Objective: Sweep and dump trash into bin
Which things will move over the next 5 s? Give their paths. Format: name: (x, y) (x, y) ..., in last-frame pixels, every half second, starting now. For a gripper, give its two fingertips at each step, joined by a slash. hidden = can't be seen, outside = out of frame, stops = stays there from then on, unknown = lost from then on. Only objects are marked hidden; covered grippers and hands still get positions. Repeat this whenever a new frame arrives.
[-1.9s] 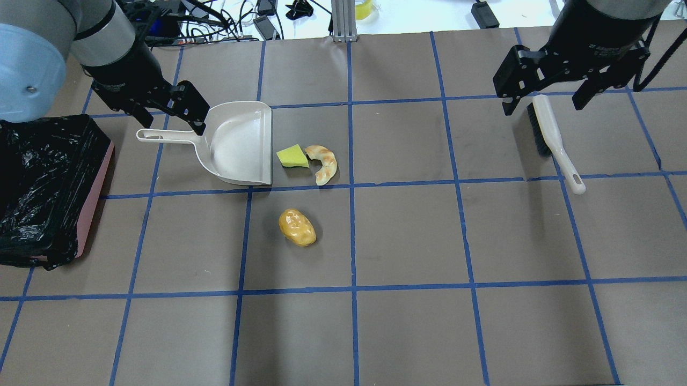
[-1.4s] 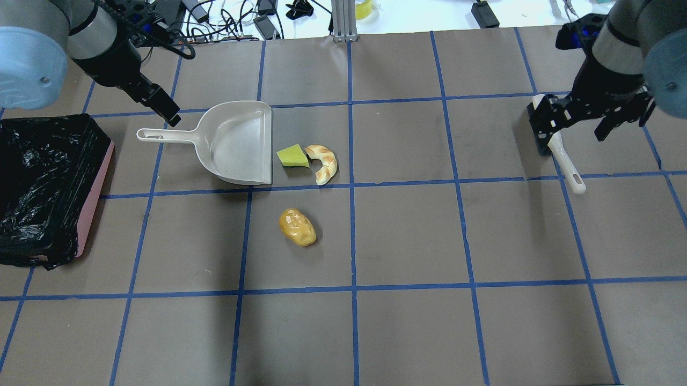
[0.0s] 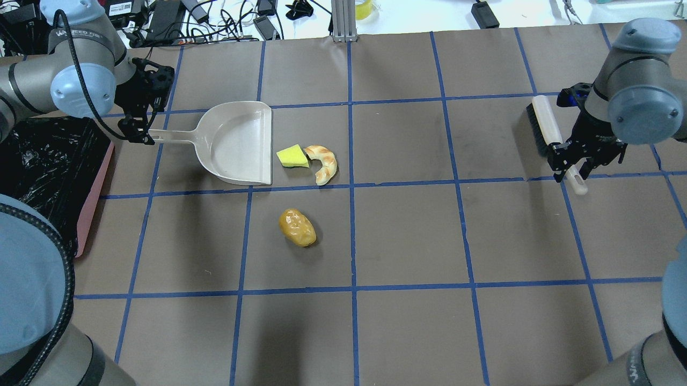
beige dustpan: (228, 142) (228, 142) (228, 142) (228, 140) (229, 143) (230, 148) (232, 152) (232, 152) (232, 152) (226, 162) (227, 195)
white brush with black bristles: (553, 139) (553, 139) (545, 126) (488, 123) (411, 146) (351, 164) (308, 162) (263, 151) (246, 138) (280, 124) (331, 159)
yellow sponge piece: (292, 157) (292, 157) (292, 157) (292, 157) (292, 157) (292, 157) (276, 152) (240, 143) (224, 142) (218, 149) (220, 180)
curved croissant: (323, 164) (323, 164) (323, 164) (323, 164) (323, 164) hidden hidden hidden hidden (237, 158) (240, 187)
robot's left gripper: (160, 115)/(151, 145) (160, 123)/(154, 152) (167, 130)/(165, 158) (169, 134)/(169, 153) (167, 137)/(167, 148) (171, 145)/(170, 156) (172, 147)/(171, 158) (172, 147)/(171, 158) (172, 146)/(171, 157) (165, 149)/(163, 161) (163, 183)/(161, 195)
robot's right gripper: (556, 180)/(582, 177) (563, 182)/(576, 181) (562, 171)/(574, 170) (489, 161)/(502, 160) (405, 187)/(417, 188) (348, 205)/(359, 207) (315, 205)/(326, 207) (266, 195)/(276, 198) (230, 178)/(240, 181) (278, 167)/(289, 169) (337, 193)/(349, 194)

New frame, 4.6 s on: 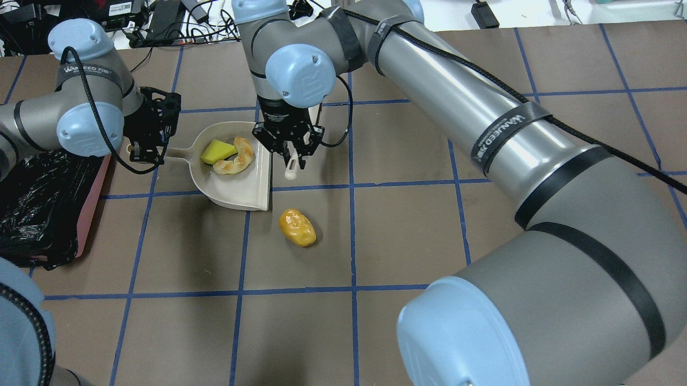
beige dustpan: (224, 164) (227, 202) (226, 210) (224, 215) (225, 217) (225, 218) (223, 216) (221, 210) (210, 197) (172, 172) (133, 146)
white brush with black bristles: (289, 122) (339, 167) (333, 210) (320, 254) (309, 262) (286, 251) (249, 235) (247, 231) (272, 216) (358, 169) (443, 122)
yellow sponge piece: (218, 151) (221, 186) (220, 194) (218, 199) (219, 201) (218, 202) hidden hidden hidden hidden (107, 138)
curved croissant: (237, 158) (240, 193) (239, 202) (237, 206) (237, 210) (236, 210) hidden hidden hidden hidden (134, 134)
golden potato: (297, 227) (297, 227) hidden hidden hidden hidden (232, 184) (228, 178) (214, 164) (169, 141) (124, 118)
robot's left gripper: (163, 154)/(161, 165) (163, 188)/(160, 200) (159, 200)/(156, 213) (159, 202)/(156, 215) (160, 204)/(158, 217) (161, 205)/(158, 218) (160, 202)/(157, 215) (157, 196)/(155, 209) (157, 190)/(156, 203) (139, 180)/(139, 193) (67, 159)/(68, 172)
robot's right gripper: (290, 166)/(301, 168) (342, 204)/(355, 204) (343, 264)/(357, 266) (310, 311)/(323, 314) (291, 316)/(304, 319) (268, 299)/(280, 302) (229, 282)/(242, 284) (231, 282)/(243, 283) (260, 281)/(272, 281) (332, 232)/(345, 231) (436, 161)/(450, 162)

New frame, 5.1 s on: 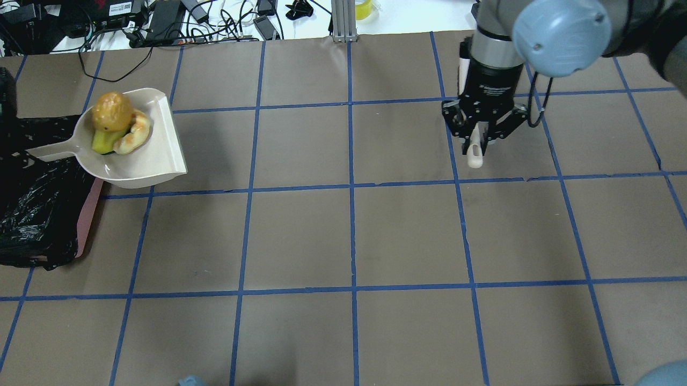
beige dustpan: (122, 139) (34, 173) (3, 184) (1, 170) (1, 155) (2, 143) (6, 143) (25, 138) (79, 115) (168, 108) (215, 113)
white brush with black bristles: (467, 109) (529, 112) (549, 127) (551, 135) stops
yellow sponge piece: (107, 138) (20, 169) hidden hidden hidden (16, 181) (26, 202) (27, 201) (27, 200) (27, 200) hidden
curved croissant: (134, 134) (52, 164) (2, 169) hidden hidden (47, 191) (54, 204) (54, 204) (54, 204) (54, 204) hidden
golden potato: (112, 112) (31, 140) hidden hidden hidden (72, 152) (73, 153) (73, 153) hidden (73, 153) (73, 153)
robot's left gripper: (41, 157)/(43, 170) outside outside outside outside outside outside outside outside (109, 99)/(108, 112) (162, 105)/(161, 117)
robot's right gripper: (464, 154)/(478, 155) (541, 157)/(553, 156) (563, 171)/(574, 170) (563, 177)/(575, 176) (562, 175)/(581, 172) (562, 153)/(607, 146) (528, 126)/(578, 115) (489, 118)/(547, 114) (479, 117)/(539, 114) stops

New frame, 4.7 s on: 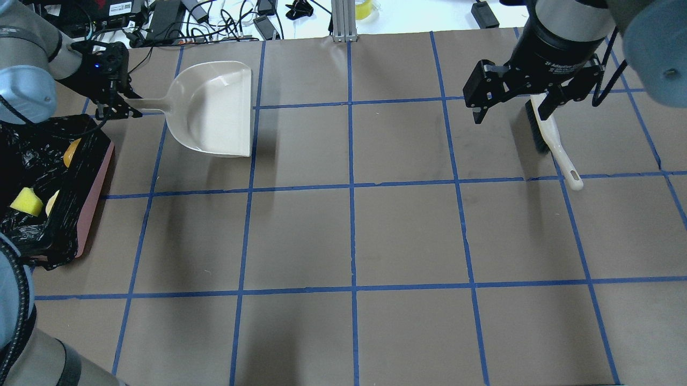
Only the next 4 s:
beige dustpan: (206, 107) (223, 117) (239, 127) (248, 137) stops
robot's left gripper: (142, 104)/(140, 116) (169, 109)/(167, 120) (181, 118)/(179, 129) (191, 125)/(188, 136) (182, 108)/(177, 139) (166, 99)/(172, 130) (163, 95)/(186, 122) (162, 101)/(203, 116) (145, 127)/(199, 128)

